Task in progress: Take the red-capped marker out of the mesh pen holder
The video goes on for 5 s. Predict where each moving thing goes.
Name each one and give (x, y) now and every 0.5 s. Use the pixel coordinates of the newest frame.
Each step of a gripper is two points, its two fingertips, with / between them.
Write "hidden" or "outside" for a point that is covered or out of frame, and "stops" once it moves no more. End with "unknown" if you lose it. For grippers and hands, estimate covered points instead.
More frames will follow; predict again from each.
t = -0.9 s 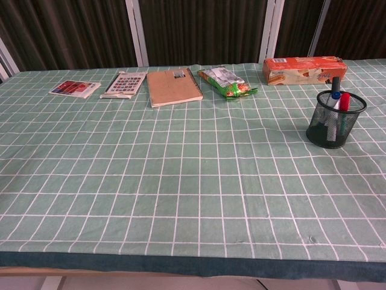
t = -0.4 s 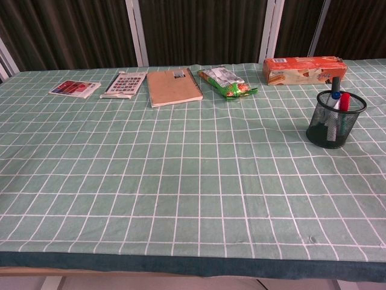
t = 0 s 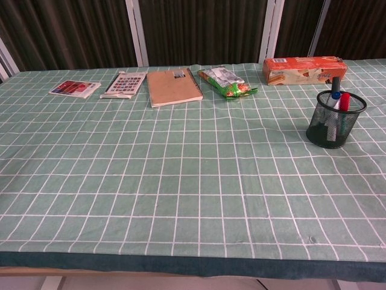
red-capped marker: (343, 115) (343, 115) (343, 115) (342, 115) (342, 116) (343, 109) (337, 76) (331, 94) (335, 146) (321, 144) (312, 160)
black two-finger gripper: outside (363, 86)/(366, 102) (350, 94)/(352, 108) (342, 94)/(341, 108) (342, 95)/(340, 110) (344, 90)/(342, 102) (341, 58)/(340, 71) (331, 76)/(332, 90) (328, 132)/(330, 143) (305, 135)/(310, 146) (295, 108)/(313, 139)

